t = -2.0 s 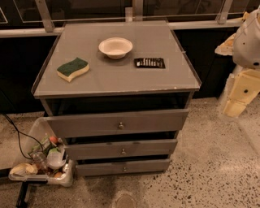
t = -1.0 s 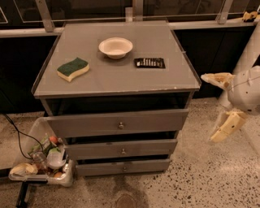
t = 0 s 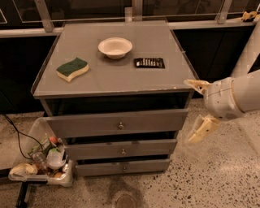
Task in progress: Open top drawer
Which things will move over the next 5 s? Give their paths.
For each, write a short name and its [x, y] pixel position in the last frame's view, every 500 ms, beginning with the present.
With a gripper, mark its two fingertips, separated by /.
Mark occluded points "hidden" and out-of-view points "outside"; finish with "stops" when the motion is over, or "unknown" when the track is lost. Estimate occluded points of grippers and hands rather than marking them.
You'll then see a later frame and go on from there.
robot gripper: [184, 82]/[189, 142] [179, 82]/[176, 138] [173, 83]/[162, 134] [173, 83]/[163, 133] [175, 79]/[167, 132] [173, 80]/[166, 133] [171, 84]/[167, 139] [169, 87]/[169, 143] [166, 87]/[167, 143] [166, 96]/[168, 149] [167, 103]/[169, 152]

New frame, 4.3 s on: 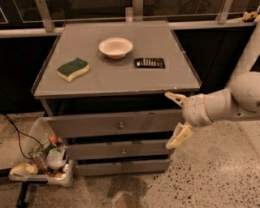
robot gripper: [165, 94]/[167, 147] [167, 101]/[168, 151] [168, 100]/[169, 148] [166, 97]/[167, 143] [160, 98]/[160, 141] [158, 99]/[158, 141] [157, 99]/[157, 141] [155, 104]/[154, 135] [154, 106]/[153, 127] [153, 108]/[153, 121] [154, 110]/[153, 122]

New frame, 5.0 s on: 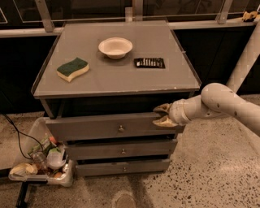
gray top drawer: [119, 117] [119, 117] [119, 118] [119, 118] [119, 119] [119, 120] [119, 121] stops
robot gripper: [154, 110]/[153, 122] [154, 110]/[153, 122] [154, 110]/[153, 122] [155, 107]/[156, 137] [156, 109]/[156, 136] [155, 113]/[156, 129] [155, 116]/[156, 128] [156, 118]/[157, 130] [156, 119]/[157, 131] [156, 119]/[157, 131] [158, 116]/[162, 145]

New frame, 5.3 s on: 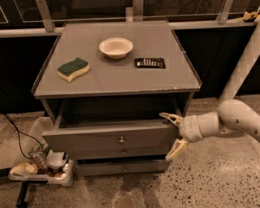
gray top drawer: [119, 124] [119, 124] [119, 127] [119, 130] [119, 131] [119, 132] [119, 133] [119, 133] [119, 135] [119, 138] [119, 141]
robot gripper: [160, 114]/[167, 159] [159, 119]/[162, 148] [158, 126]/[160, 139] [159, 131]/[162, 144] [160, 133]/[163, 146] [160, 134]/[163, 149] [160, 136]/[165, 158] [167, 132]/[177, 173] outside outside outside

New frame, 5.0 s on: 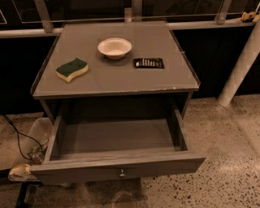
robot gripper: outside outside outside [205, 174]/[219, 206] [204, 157]/[219, 206] [199, 147]/[215, 206] [187, 132]/[201, 198] [185, 132]/[199, 198] [181, 133]/[195, 195] [176, 133]/[191, 193] [172, 135]/[188, 194]

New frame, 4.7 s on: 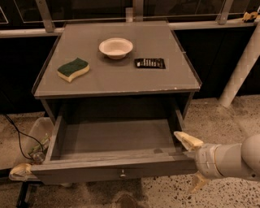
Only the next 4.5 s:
robot gripper: [175, 133]/[190, 193] [170, 137]/[188, 195] [167, 143]/[183, 192] [165, 150]/[178, 186] [164, 153]/[172, 176] [163, 154]/[168, 169] [163, 154]/[168, 169] [163, 155]/[168, 170] [163, 155]/[168, 170] [164, 155]/[175, 183]

